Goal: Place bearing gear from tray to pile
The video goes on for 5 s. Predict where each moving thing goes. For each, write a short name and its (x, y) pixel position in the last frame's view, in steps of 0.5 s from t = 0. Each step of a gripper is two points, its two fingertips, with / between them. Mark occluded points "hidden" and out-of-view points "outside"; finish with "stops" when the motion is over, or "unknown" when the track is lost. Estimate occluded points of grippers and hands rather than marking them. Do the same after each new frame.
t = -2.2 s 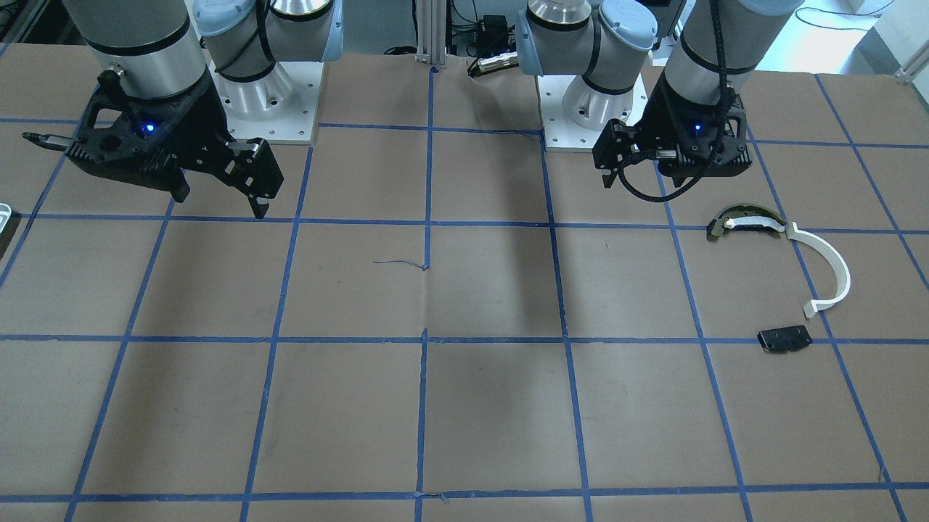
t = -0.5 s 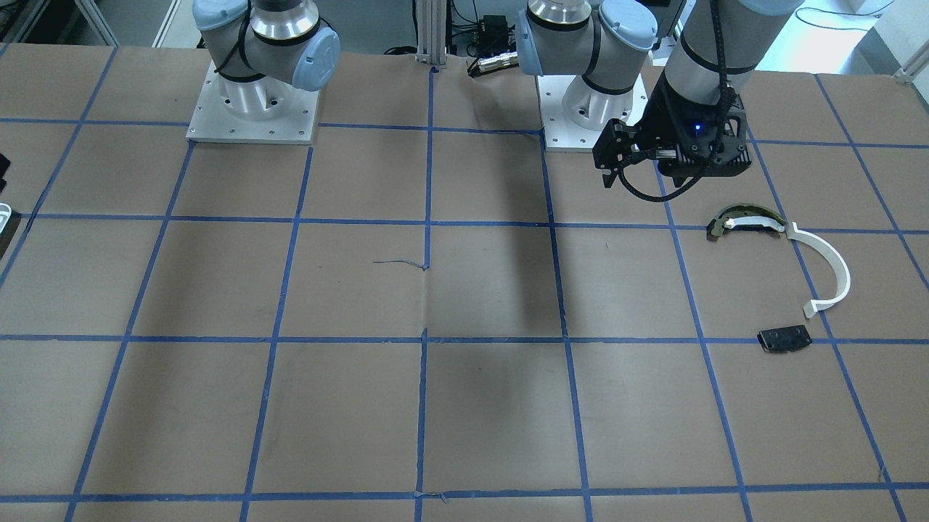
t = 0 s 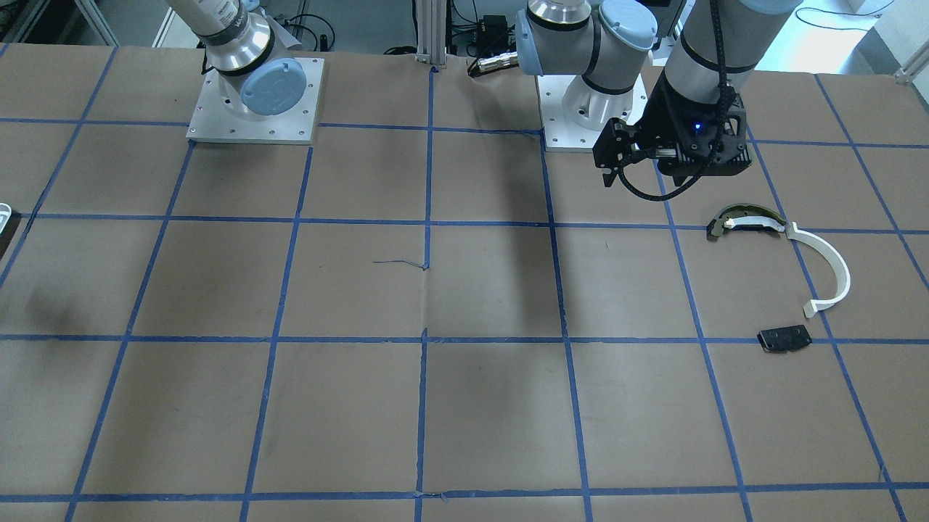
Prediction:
small black bearing gear: hidden hidden hidden hidden hidden hidden hidden hidden (155, 232) (281, 264) (406, 295)
robot's right gripper: outside outside outside outside outside outside outside outside (194, 225)/(173, 225) (368, 268)/(351, 268) (441, 299)/(426, 300)

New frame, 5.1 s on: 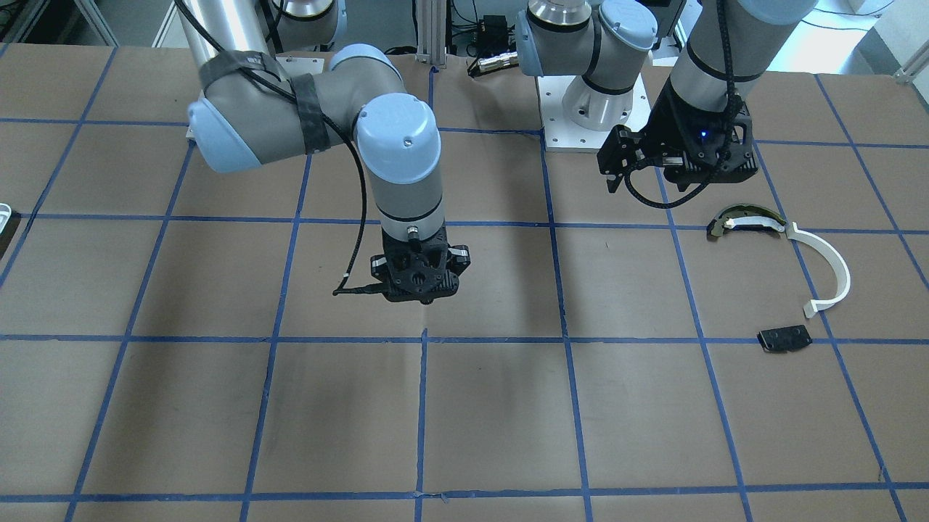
small black bearing gear: (425, 300) (425, 318) (424, 334) (424, 334) hidden hidden hidden hidden hidden hidden hidden
robot's left gripper: (677, 188)/(614, 189) (688, 194)/(624, 196) (681, 222)/(618, 224) (601, 274)/(540, 270) (512, 320)/(455, 311) (471, 335)/(419, 323) (461, 340)/(411, 328) (450, 338)/(409, 326) (440, 336)/(418, 330) (438, 340)/(425, 336) (515, 368)/(501, 363)
robot's right gripper: (445, 301)/(430, 303) (452, 305)/(432, 308) (394, 293)/(328, 304) (162, 235)/(73, 245) outside outside outside outside outside outside outside

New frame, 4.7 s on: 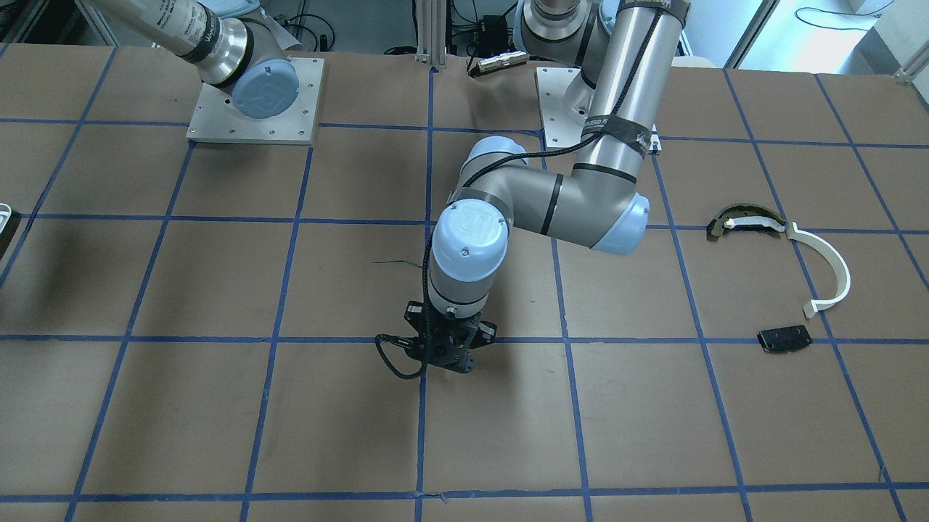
small black bearing gear: hidden hidden hidden hidden (141, 181) (321, 247) (420, 307) (478, 333) (533, 357) (548, 364) (549, 364)
robot's left gripper: (451, 347)/(438, 343) (554, 374)/(540, 371) (684, 364)/(670, 361) (775, 315)/(761, 312) (810, 277)/(799, 275) (796, 289)/(785, 287) (792, 291)/(778, 289) (815, 293)/(772, 286) (783, 314)/(730, 305) (698, 338)/(640, 329) (634, 335)/(581, 344)
robot's right gripper: outside outside outside (16, 173)/(3, 173) (154, 180)/(142, 178) (327, 245)/(317, 244) (428, 303)/(418, 303) (458, 322)/(439, 323) (434, 308)/(372, 312) (288, 247)/(212, 251) (232, 204)/(155, 199)

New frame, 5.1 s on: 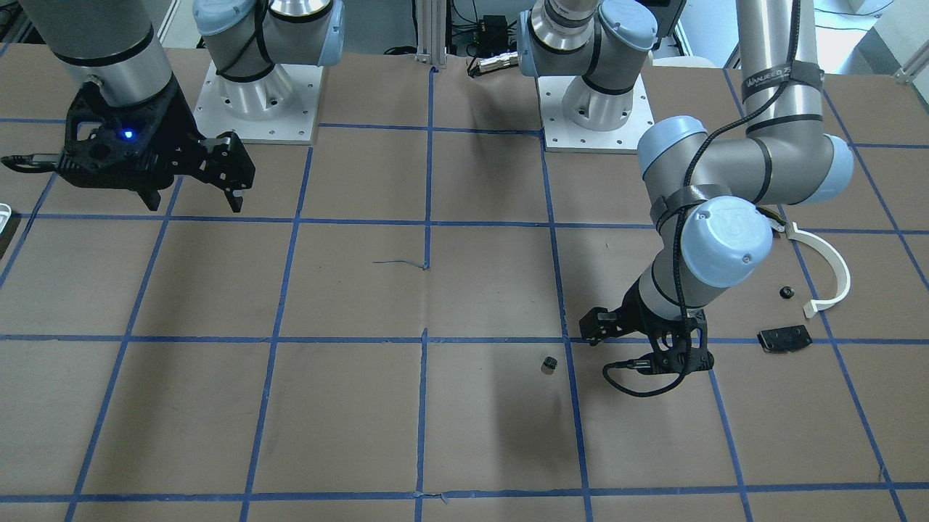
robot's left gripper: (628, 335)/(576, 346) (589, 349)/(545, 371) (576, 351)/(534, 375) (570, 351)/(537, 370) (557, 358)/(551, 362) (604, 356)/(597, 358) (707, 328)/(699, 329) (785, 283)/(778, 283) (793, 274)/(787, 274) (779, 284)/(773, 284) (779, 292)/(774, 292)
robot's right gripper: (230, 203)/(152, 197) (218, 208)/(139, 197) (230, 219)/(153, 207) (231, 222)/(153, 210) (233, 227)/(155, 215) stops

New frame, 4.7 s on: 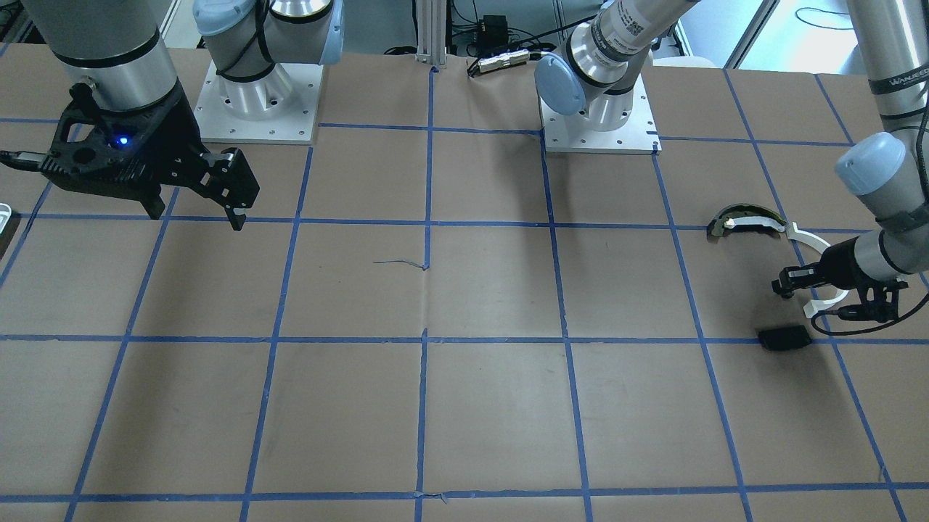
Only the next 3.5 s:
robot's left gripper: (778, 287)/(773, 287) (778, 293)/(773, 294) (779, 295)/(767, 295) (806, 295)/(765, 295) (820, 301)/(768, 298) (778, 268)/(713, 264) (722, 202)/(652, 197) (683, 201)/(616, 197)

